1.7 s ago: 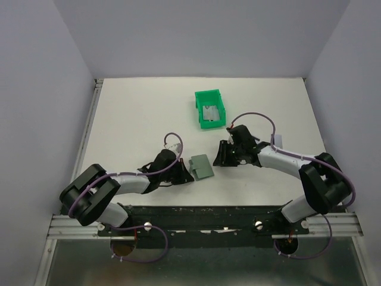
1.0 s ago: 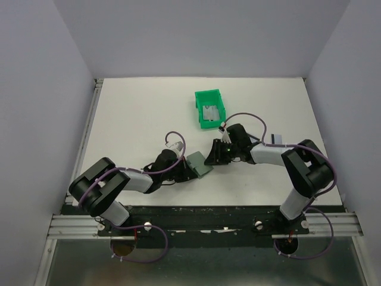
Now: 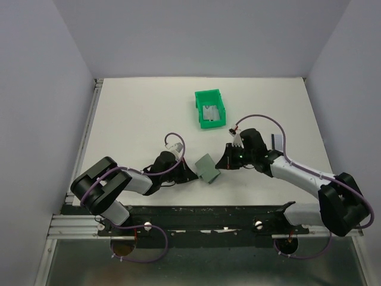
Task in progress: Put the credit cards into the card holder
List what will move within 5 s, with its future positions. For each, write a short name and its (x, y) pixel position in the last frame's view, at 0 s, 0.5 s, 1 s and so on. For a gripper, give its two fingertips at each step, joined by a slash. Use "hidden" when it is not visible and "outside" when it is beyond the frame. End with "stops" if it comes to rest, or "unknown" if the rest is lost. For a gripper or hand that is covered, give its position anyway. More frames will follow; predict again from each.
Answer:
grey-green card holder: (207, 169) (221, 166) (216, 171) (199, 181) (208, 181) (209, 178) (209, 180) (211, 182) (212, 183) (208, 185) (208, 185)
robot's left gripper: (197, 176)/(197, 176) (196, 177)/(196, 177) (190, 179)/(190, 179) (191, 178)/(191, 178) (196, 176)/(196, 176) (196, 177)/(196, 177) (204, 178)/(204, 178) (216, 173)/(216, 173) (210, 179)/(210, 179) (188, 175)/(189, 174) (195, 177)/(195, 177)
robot's right gripper: (216, 166)/(216, 166) (233, 159)/(233, 159) (219, 169)/(219, 169) (196, 177)/(196, 177) (199, 172)/(201, 171) (227, 175)/(227, 175) (209, 179)/(209, 179) (210, 172)/(210, 172) (207, 176)/(207, 176) (211, 170)/(213, 169) (226, 181)/(227, 181)

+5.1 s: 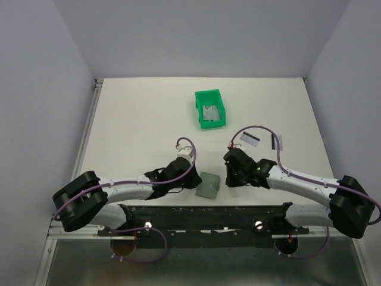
robot's left gripper: (201, 179)/(201, 179) (209, 189)/(209, 189) (206, 182)/(206, 182) (198, 189)/(198, 189) stops
robot's right gripper: (227, 182)/(228, 182) (220, 185)/(221, 185) (215, 184)/(216, 184) (214, 184)/(215, 184) (215, 179)/(216, 179) (217, 181)/(219, 181) (217, 183)/(219, 183) (215, 182)/(217, 182) (214, 183)/(215, 183) stops

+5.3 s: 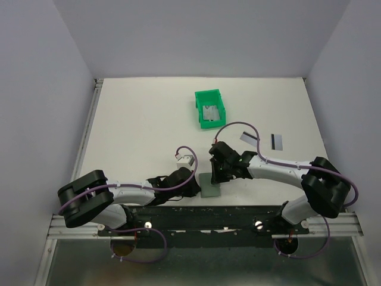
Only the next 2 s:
robot's left gripper: (200, 188)/(200, 188) (200, 188)/(200, 188) (198, 188)/(198, 188) (186, 172)/(190, 172) (153, 178)/(172, 176)
robot's right gripper: (212, 182)/(213, 182) (212, 184)/(212, 184) (214, 181)/(218, 181) (228, 172)/(236, 173) (233, 183)/(252, 185)

